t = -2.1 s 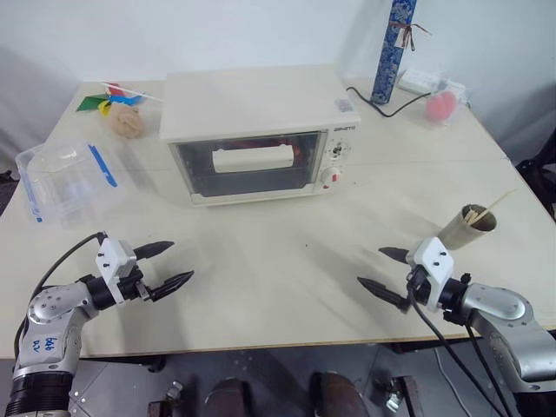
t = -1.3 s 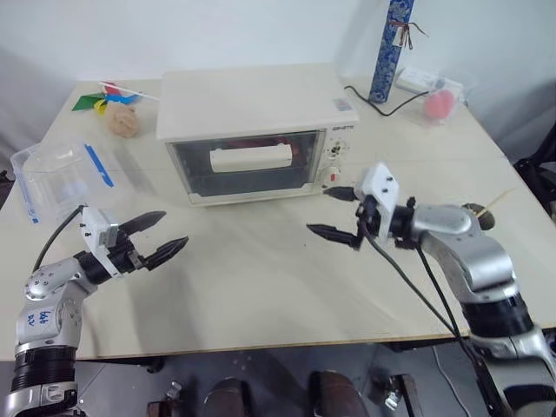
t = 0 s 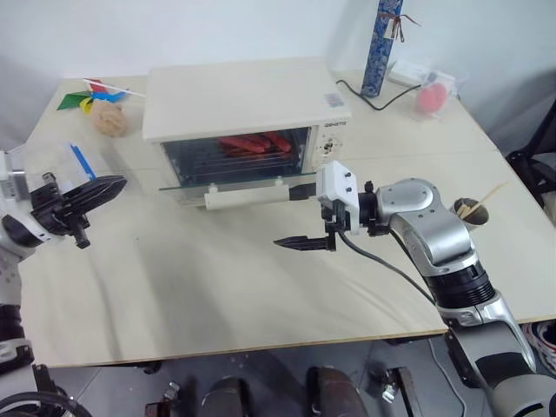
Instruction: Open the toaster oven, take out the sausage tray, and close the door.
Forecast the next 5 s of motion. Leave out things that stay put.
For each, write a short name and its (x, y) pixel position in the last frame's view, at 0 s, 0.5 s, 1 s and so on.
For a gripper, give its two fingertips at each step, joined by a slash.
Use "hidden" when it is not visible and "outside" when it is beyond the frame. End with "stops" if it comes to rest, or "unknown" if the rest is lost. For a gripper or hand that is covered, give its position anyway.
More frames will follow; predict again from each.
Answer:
white toaster oven: (248, 131) (248, 131) (256, 131) (260, 131) (259, 131) (248, 131) (242, 131) (242, 131) (242, 131) (241, 130) (237, 129)
glass oven door with white handle: (242, 191) (244, 198) (253, 202) (257, 217) (257, 228) (250, 232) (246, 233) (246, 233) (246, 235) (244, 232) (240, 229)
metal baking tray: (238, 152) (239, 152) (246, 150) (248, 150) (248, 150) (238, 151) (233, 152) (233, 153) (233, 156) (232, 161) (233, 173)
red sausage: (242, 144) (242, 144) (249, 142) (253, 142) (252, 142) (243, 143) (238, 144) (238, 146) (236, 152) (236, 156) (240, 171)
red sausage: (253, 140) (254, 140) (261, 138) (263, 138) (263, 138) (253, 139) (249, 139) (249, 140) (248, 142) (247, 148) (248, 163)
red sausage: (277, 141) (277, 141) (284, 140) (288, 140) (287, 140) (277, 139) (272, 139) (271, 140) (271, 143) (269, 148) (272, 163)
left gripper: (125, 178)/(127, 182) (185, 182)/(186, 185) (199, 190)/(200, 193) (211, 210)/(212, 213) (220, 227)/(221, 229) (195, 203)/(208, 217) (178, 196)/(201, 215) (176, 189)/(200, 205) (186, 159)/(211, 174) (196, 142)/(216, 156) (193, 143)/(214, 156)
right gripper: (275, 195)/(273, 242) (275, 201)/(271, 246) (313, 217)/(301, 253) (367, 248)/(363, 290) (299, 205)/(287, 229) (257, 172)/(250, 185) (248, 162)/(245, 171) (249, 162)/(247, 166) (250, 166)/(248, 169) (250, 173)/(249, 177) (252, 194)/(252, 198)

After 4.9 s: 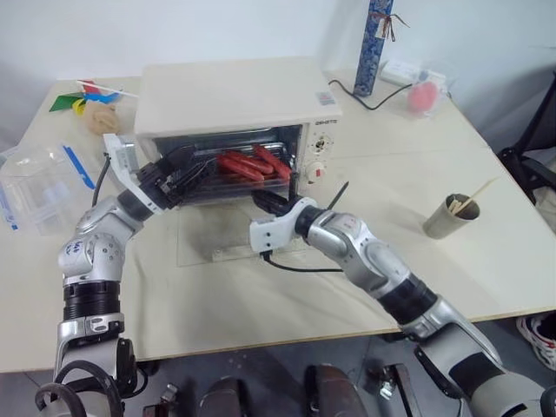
white toaster oven: (238, 129) (232, 128) (233, 127) (244, 126) stops
glass oven door with white handle: (242, 230) (232, 226) (231, 224) (239, 222) (240, 222) (242, 222) (242, 222) (243, 222) (243, 222) (242, 219) (241, 216)
metal baking tray: (233, 170) (233, 186) (237, 199) (238, 204) (236, 215) (235, 227) (224, 231) (210, 234) (195, 237) (148, 249) (101, 262)
red sausage: (241, 169) (235, 184) (230, 215) (234, 220) (233, 230) (232, 240) (225, 243) (217, 244) (208, 247) (173, 257) (137, 267)
red sausage: (249, 162) (244, 174) (243, 202) (246, 205) (245, 215) (244, 224) (235, 226) (224, 226) (212, 228) (168, 240) (124, 252)
red sausage: (273, 162) (270, 170) (265, 195) (269, 197) (268, 206) (268, 215) (258, 213) (248, 207) (237, 204) (185, 211) (133, 217)
left gripper: (195, 145)/(215, 159) (186, 141)/(207, 149) (181, 166)/(197, 170) (195, 211)/(197, 215) (201, 222)/(202, 226) (207, 232)/(207, 237) (200, 239)/(200, 244) (191, 245)/(191, 250) (181, 252)/(182, 257) (141, 268)/(142, 273) (100, 285)/(103, 290)
right gripper: (252, 191)/(251, 195) (254, 206)/(254, 211) (262, 219)/(261, 223) (266, 222)/(266, 227) (264, 232)/(265, 237) (261, 241)/(264, 247) (281, 239)/(283, 252) (305, 234)/(305, 253) (327, 231)/(324, 250) (310, 231)/(309, 243) (294, 231)/(294, 236)

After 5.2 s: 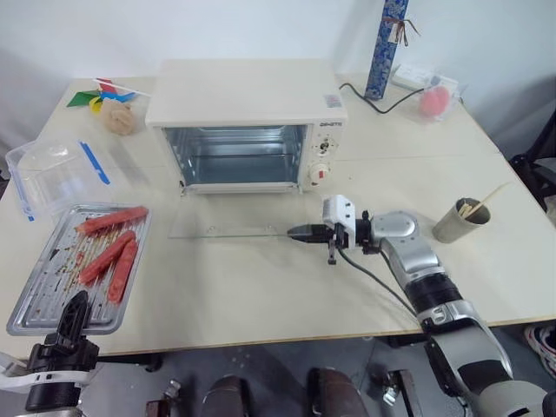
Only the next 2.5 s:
white toaster oven: (247, 125) (249, 125) (252, 124) (253, 123) (263, 123) (259, 124)
glass oven door with white handle: (241, 215) (239, 161) (241, 155) (242, 155) (252, 154) (249, 155)
metal baking tray: (83, 267) (112, 262) (180, 260) (237, 255) (266, 250) (263, 248)
red sausage: (122, 271) (147, 268) (202, 277) (245, 274) (279, 269) (283, 267)
red sausage: (107, 256) (135, 252) (201, 255) (250, 247) (281, 233) (282, 226)
red sausage: (112, 220) (145, 217) (226, 228) (288, 243) (316, 250) (313, 249)
left gripper: (84, 291)/(87, 296) (109, 284)/(111, 289) (165, 273)/(166, 278) (214, 258)/(213, 262) (240, 246)/(238, 250) (236, 239)/(234, 244)
right gripper: (288, 231)/(288, 234) (278, 168)/(278, 171) (297, 190)/(297, 192) (330, 215)/(333, 246) (352, 215)/(351, 259) (360, 212)/(356, 254)

